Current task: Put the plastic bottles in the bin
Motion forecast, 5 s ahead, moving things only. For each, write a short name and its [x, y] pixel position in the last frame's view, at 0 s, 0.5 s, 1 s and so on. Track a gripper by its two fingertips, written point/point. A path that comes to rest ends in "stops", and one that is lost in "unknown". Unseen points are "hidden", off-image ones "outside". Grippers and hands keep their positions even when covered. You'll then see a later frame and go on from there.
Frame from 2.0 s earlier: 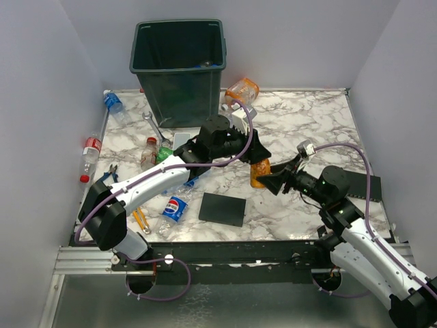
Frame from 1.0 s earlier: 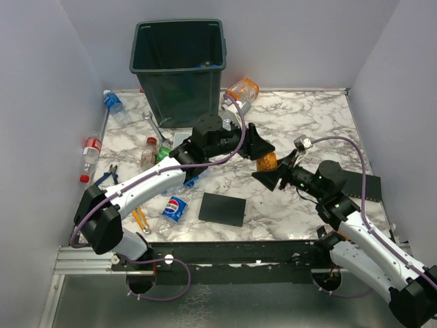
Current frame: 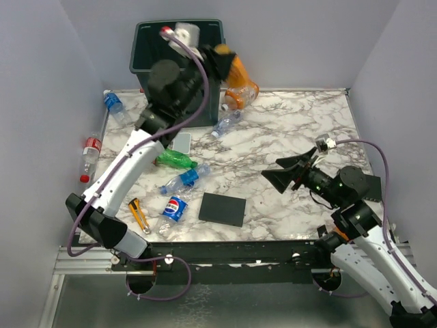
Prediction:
small orange juice bottle: [232, 66] [207, 21] hidden hidden hidden hidden hidden hidden hidden hidden hidden
clear bottle with white cap: [227, 123] [227, 123] [227, 123] [227, 123] [227, 123] [227, 123] [227, 123] [227, 123] [238, 132] [251, 143] [275, 150]
robot's left gripper: [223, 51]/[233, 53] [192, 7]/[203, 6] [195, 31]/[215, 31] [193, 18]/[222, 17] [193, 101]/[222, 106] [175, 145]/[201, 146] [172, 146]/[199, 147] [173, 147]/[199, 148] [174, 147]/[200, 148] [174, 146]/[200, 146] [217, 143]/[237, 150]
robot's right gripper: [263, 170]/[276, 159] [273, 163]/[287, 161] [276, 163]/[292, 163] [276, 158]/[294, 162] [264, 154]/[281, 159] [238, 151]/[253, 160] [233, 121]/[242, 135] [229, 113]/[235, 125] [226, 119]/[228, 123] [247, 138]/[248, 141] [274, 139]/[276, 139]

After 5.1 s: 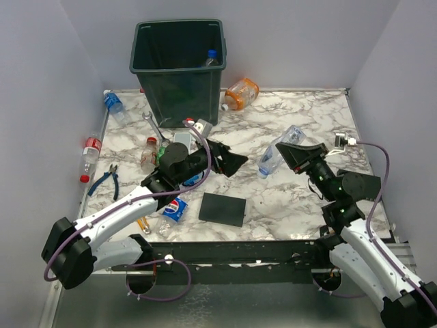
clear bottle with white cap: [280, 151] [277, 151] [274, 149] [274, 149] [275, 149] [262, 157] [248, 164] [234, 173] [230, 174] [246, 146] [251, 156]
robot's left gripper: [230, 147]/[247, 157] [251, 165]/[261, 180] [254, 168]/[261, 180] [260, 169]/[263, 175] [258, 166]/[262, 173] [235, 154]/[238, 164] [228, 163]/[225, 169] [220, 162]/[216, 167] [218, 163]/[213, 168] [221, 151]/[212, 168] [221, 129]/[246, 151]
robot's right gripper: [278, 143]/[279, 142] [275, 143]/[276, 143] [274, 141]/[273, 141] [272, 141]/[271, 141] [274, 140]/[277, 137] [301, 141]/[323, 130] [270, 157]/[287, 143] [246, 190]/[257, 169] [238, 181]/[244, 171] [252, 162]/[253, 161] [245, 178]/[246, 177]

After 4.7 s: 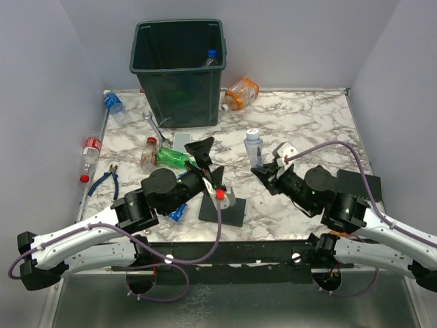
clear bottle with white cap: [254, 149] [249, 161] [246, 168] [248, 168] [247, 163] hidden hidden hidden hidden hidden hidden
robot's left gripper: [214, 140]/[223, 166] [235, 117]/[258, 130] [249, 124]/[266, 133] [252, 136]/[263, 143] [252, 131]/[258, 135] [179, 23]/[189, 23] [147, 24]/[154, 21] [138, 23]/[164, 9] [196, 59]/[229, 60] [160, 144]/[187, 141] [133, 161]/[157, 149]
robot's right gripper: [253, 166]/[255, 165] [243, 177]/[244, 176] [242, 178]/[243, 176] [243, 175]/[244, 173] [232, 183]/[249, 163] [256, 179]/[271, 158] [264, 183]/[279, 169] [264, 181]/[282, 169] [258, 170]/[280, 161] [218, 183]/[239, 173] [198, 182]/[208, 163]

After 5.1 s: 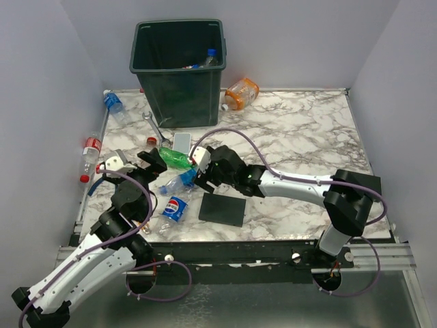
clear bottle with blue label: [184, 180] [182, 180] [180, 180] [181, 176] [190, 157] [233, 155] [254, 153] [248, 157] [247, 159] [234, 118] [181, 63]
robot's left gripper: [131, 161]/[155, 149] [127, 163]/[151, 150] [126, 165]/[149, 152] [126, 165]/[149, 152] [126, 152]/[151, 140] [171, 100]/[198, 96] [243, 114]/[257, 124] [253, 125]/[258, 135] [255, 127]/[257, 132] [233, 85]/[239, 90] [160, 2]/[172, 1]
robot's right gripper: [199, 182]/[208, 163] [197, 186]/[199, 168] [183, 176]/[184, 160] [185, 175]/[185, 172] [197, 164]/[198, 162] [242, 167]/[244, 165] [263, 164]/[264, 162] [254, 168]/[255, 166] [247, 174]/[256, 158] [252, 180]/[266, 162] [257, 179]/[274, 164]

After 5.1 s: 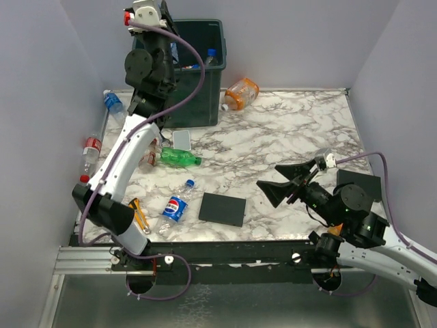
clear bottle with blue label: [170, 52] hidden hidden [189, 66] stops
large clear bottle with orange label: [240, 94] [240, 94] [240, 94] [240, 94] [240, 94] [240, 94] [240, 94] [240, 94] [240, 94] [243, 101] [252, 138]
robot's left gripper: [150, 2]/[161, 0] [134, 11]/[144, 8] [148, 32]/[158, 29] [144, 32]/[170, 25] [165, 32]/[198, 28] [174, 137]/[199, 136] [157, 154]/[179, 148] [158, 156]/[181, 150] [156, 156]/[180, 150] [157, 157]/[180, 151] [160, 157]/[183, 151]
robot's right gripper: [257, 181]/[274, 166] [258, 184]/[276, 172] [257, 180]/[277, 170] [258, 177]/[280, 168] [266, 164]/[290, 158] [271, 142]/[296, 146] [258, 122]/[274, 134] [242, 95]/[254, 109] [244, 92]/[252, 107] [247, 102]/[249, 109] [262, 140]/[265, 147]

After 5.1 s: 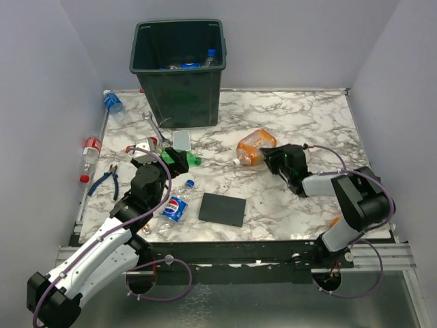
large clear bottle with orange label: [255, 148] [257, 153] [259, 159] [261, 164] [261, 176] [256, 172] [258, 172] [256, 174] [256, 173] [257, 168] [264, 150]
robot's left gripper: [162, 157]/[185, 151] [191, 168]/[211, 165] [209, 175]/[227, 174] [229, 181]/[247, 180] [239, 181]/[255, 179] [231, 166]/[248, 162] [229, 175]/[247, 172] [237, 172]/[252, 169] [239, 168]/[249, 166] [234, 161]/[252, 158] [214, 116]/[232, 115]
robot's right gripper: [263, 149]/[265, 157] [268, 162]/[274, 178] [280, 143]/[296, 155] [269, 149]/[283, 157] [272, 168]/[280, 175] [275, 171]/[289, 180] [263, 156]/[278, 164] [259, 174]/[271, 180] [259, 178]/[266, 182] [263, 173]/[269, 175] [275, 162]/[282, 159]

